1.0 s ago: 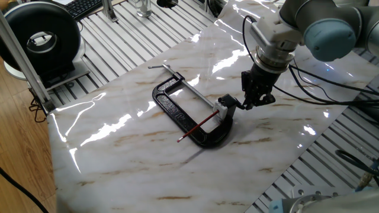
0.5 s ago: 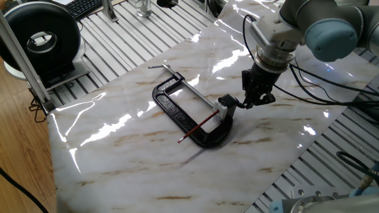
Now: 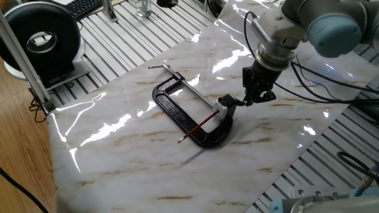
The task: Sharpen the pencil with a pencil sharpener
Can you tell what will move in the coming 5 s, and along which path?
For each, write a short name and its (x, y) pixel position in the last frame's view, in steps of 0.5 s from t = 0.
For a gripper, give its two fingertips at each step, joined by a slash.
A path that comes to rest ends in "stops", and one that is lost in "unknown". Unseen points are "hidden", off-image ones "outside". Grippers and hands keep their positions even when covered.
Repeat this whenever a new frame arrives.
gripper: (246, 100)/(246, 100) (247, 94)/(247, 94) (241, 94)/(241, 93) (236, 93)/(236, 92) (234, 93)/(234, 93) (234, 96)/(234, 96) (233, 98)/(233, 98) (233, 101)/(233, 101) (234, 105)/(234, 104) (235, 106)/(235, 106) (233, 110)/(233, 109)

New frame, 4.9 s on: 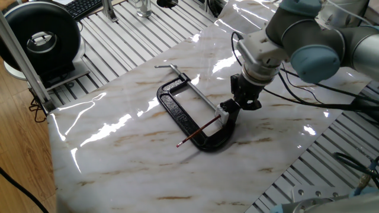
gripper: (232, 110)/(232, 109) (235, 111)/(235, 111) (236, 113)/(236, 113) (239, 116)/(239, 115) (243, 118)/(238, 112) (242, 119)/(234, 108) (248, 118)/(240, 106) (258, 113)/(250, 101) (265, 98)/(261, 88) (247, 87)/(249, 81) (232, 79)/(232, 78)

